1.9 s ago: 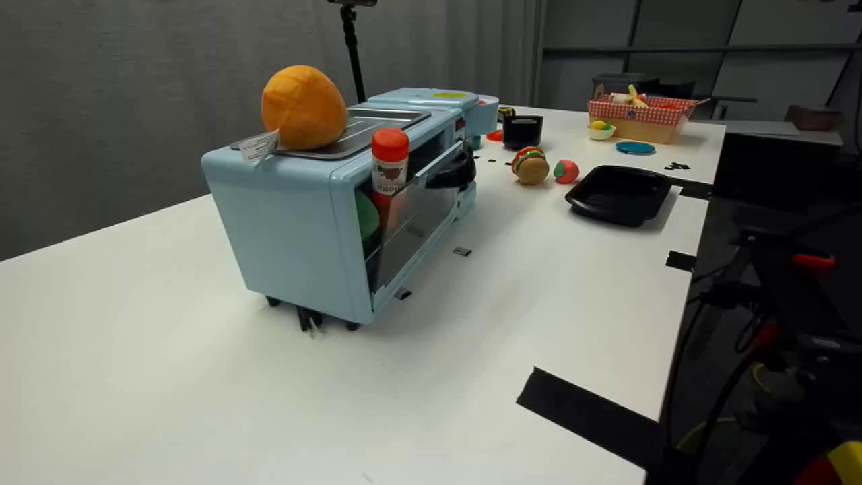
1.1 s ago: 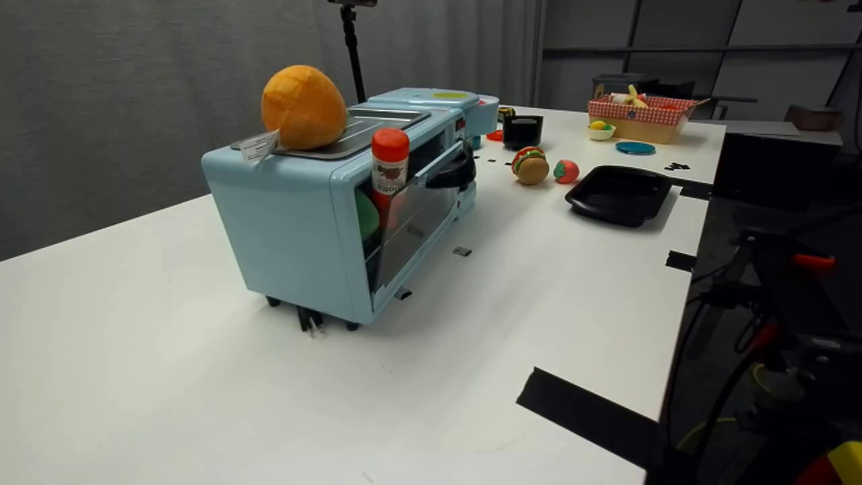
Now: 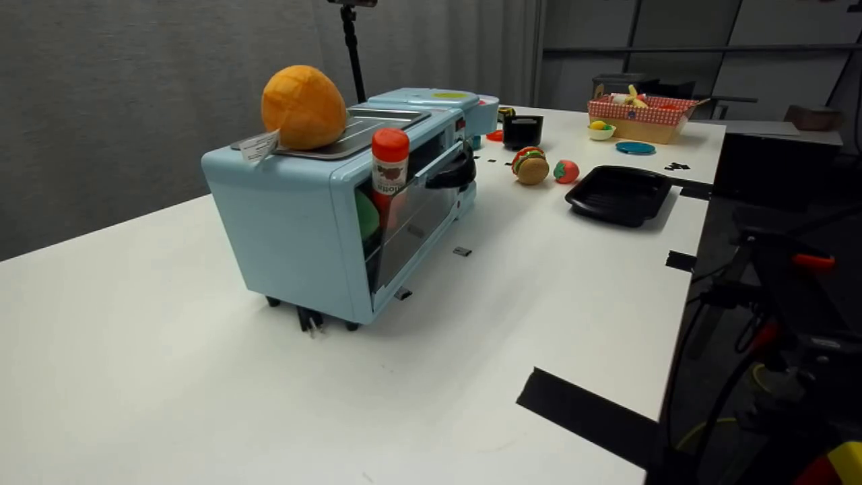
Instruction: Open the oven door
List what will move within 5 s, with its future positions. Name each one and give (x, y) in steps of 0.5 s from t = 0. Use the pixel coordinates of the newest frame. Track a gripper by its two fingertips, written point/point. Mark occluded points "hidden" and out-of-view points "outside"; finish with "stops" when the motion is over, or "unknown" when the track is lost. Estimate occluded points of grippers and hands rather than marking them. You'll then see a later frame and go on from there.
gripper: outside (617, 14)/(599, 16) (603, 46)/(586, 50) (591, 71)/(569, 78) (566, 84)/(534, 93) (545, 87)/(503, 95) (538, 98)/(488, 106) (530, 113)/(475, 122) (526, 116)/(469, 124) stops

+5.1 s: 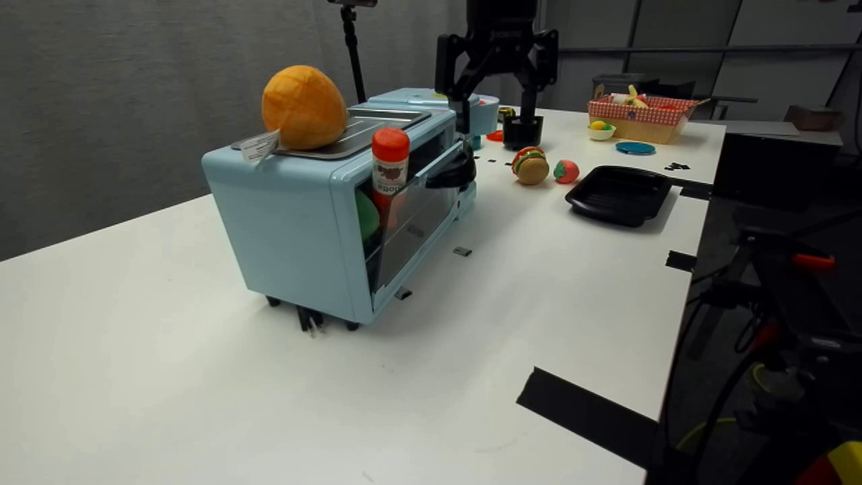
glass oven door with handle: (422, 214) (422, 214) (422, 214) (422, 214) (428, 220) (440, 232) (452, 243) (460, 255) (464, 265) (465, 273) (465, 275)
red ketchup bottle: (389, 186) (389, 186) (387, 191) (384, 197) (382, 212) (381, 236) (380, 260) (379, 269) stops
gripper: (525, 123)/(466, 132) (527, 131)/(465, 139) (518, 135)/(453, 142) (515, 151)/(447, 155) (512, 158)/(444, 160) (523, 169)/(454, 173) (551, 200)/(480, 209) (560, 220)/(490, 231) (568, 235)/(499, 248) (572, 246)/(504, 259) (569, 254)/(502, 266)

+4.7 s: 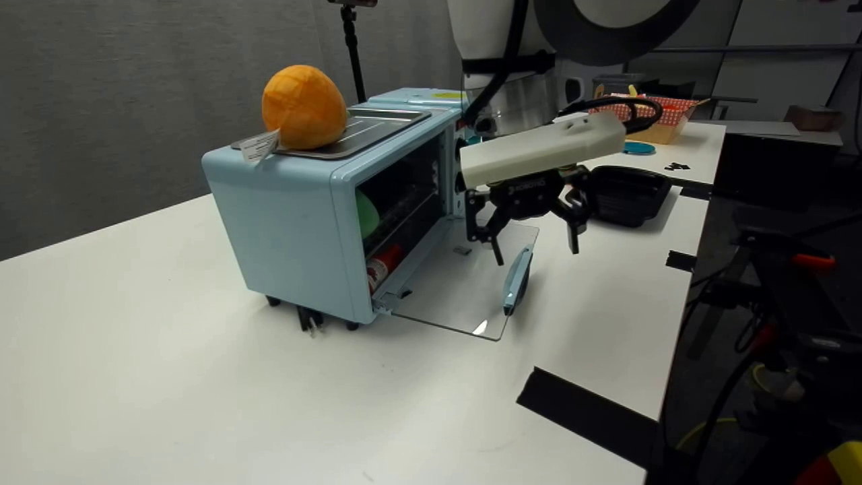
gripper: (571, 251)/(503, 263) (570, 255)/(502, 265) (565, 251)/(499, 266) (549, 247)/(491, 270) (542, 242)/(492, 269) (528, 241)/(484, 270) (512, 244)/(468, 272) (519, 248)/(472, 275) (524, 243)/(477, 268) (522, 234)/(475, 258) (525, 235)/(478, 260)

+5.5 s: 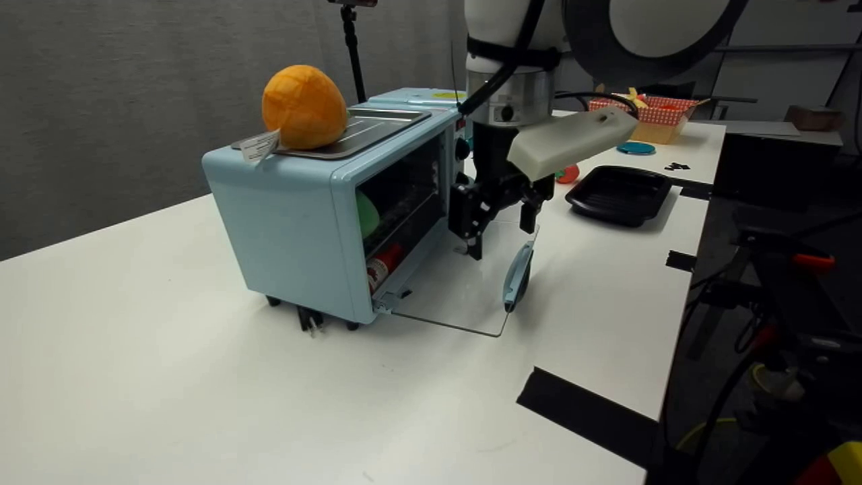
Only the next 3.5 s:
gripper: (525, 232)/(477, 256) (512, 209)/(461, 230) (495, 165)/(440, 181) (482, 125)/(422, 134) (480, 96)/(418, 102) stops

